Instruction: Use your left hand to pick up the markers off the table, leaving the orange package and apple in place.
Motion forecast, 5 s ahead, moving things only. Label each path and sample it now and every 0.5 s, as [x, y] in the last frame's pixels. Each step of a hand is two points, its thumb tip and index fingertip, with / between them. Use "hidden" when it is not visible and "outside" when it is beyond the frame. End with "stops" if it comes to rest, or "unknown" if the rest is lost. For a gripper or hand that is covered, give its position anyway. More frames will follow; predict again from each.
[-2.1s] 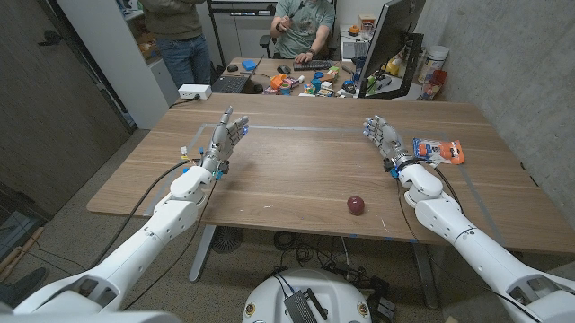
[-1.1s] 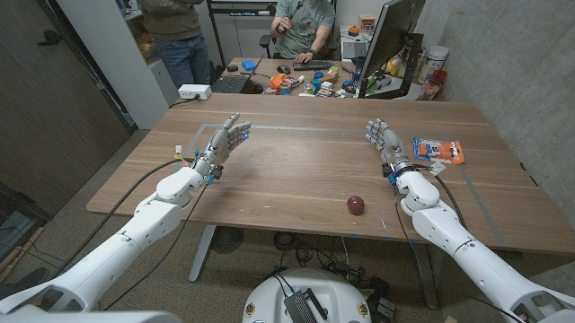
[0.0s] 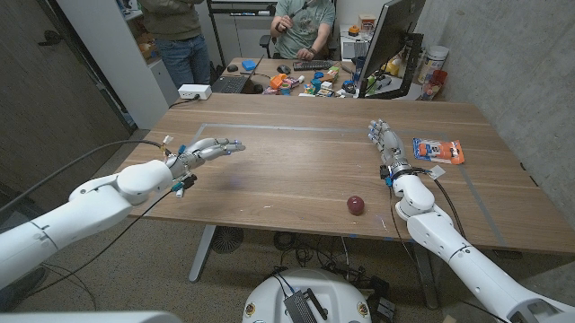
left robot hand: [236, 142]/[244, 147] [226, 158]/[234, 160] [213, 165]/[229, 170] [201, 172]/[217, 166] [189, 179]/[205, 163] [181, 184]/[199, 162] [179, 186]/[201, 166] [177, 188]/[204, 169] [166, 195]/[195, 175] [153, 199]/[182, 176] [152, 194]/[181, 172]
right robot hand: [380, 120]/[372, 121] [381, 120]/[373, 121] [383, 119]/[375, 120] [384, 121]/[377, 122] [386, 122]/[379, 123] [388, 123]/[382, 124] [391, 123]/[386, 124] stops

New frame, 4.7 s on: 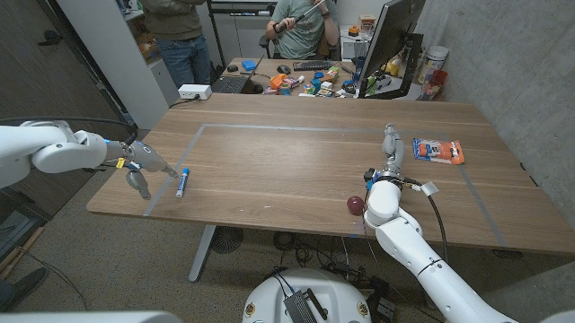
left robot hand: [148, 198]/[177, 176] [155, 192]/[183, 170] [162, 187]/[190, 166] [168, 183]/[197, 163] [169, 185]/[197, 167] [170, 188]/[197, 170] [171, 189]/[198, 172] [174, 189]/[199, 172] [179, 188]/[199, 171] [183, 187]/[200, 172] [186, 185]/[200, 173]
right robot hand: [391, 125]/[387, 126] [392, 126]/[389, 128] [393, 127]/[391, 129] [395, 127]/[394, 129] [397, 127]/[395, 130] [398, 128]/[397, 131] [399, 130]/[399, 132] [400, 131]/[401, 133] [402, 132]/[403, 134] [403, 132]/[405, 135] [404, 132]/[408, 137]

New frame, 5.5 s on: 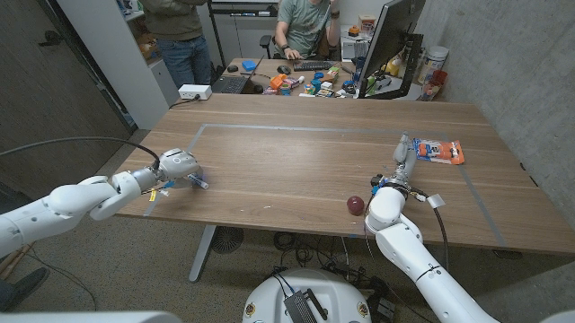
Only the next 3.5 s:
blue and white marker: [197, 179] [200, 180] [203, 180] [204, 182] [201, 172] [198, 157] [198, 141] [197, 127]
left robot hand: [190, 184]/[200, 174] [194, 184]/[203, 175] [198, 184]/[205, 176] [198, 185]/[205, 177] [197, 176]/[202, 168] [197, 161]/[200, 153] [198, 144]/[200, 137] [197, 131]/[199, 123]

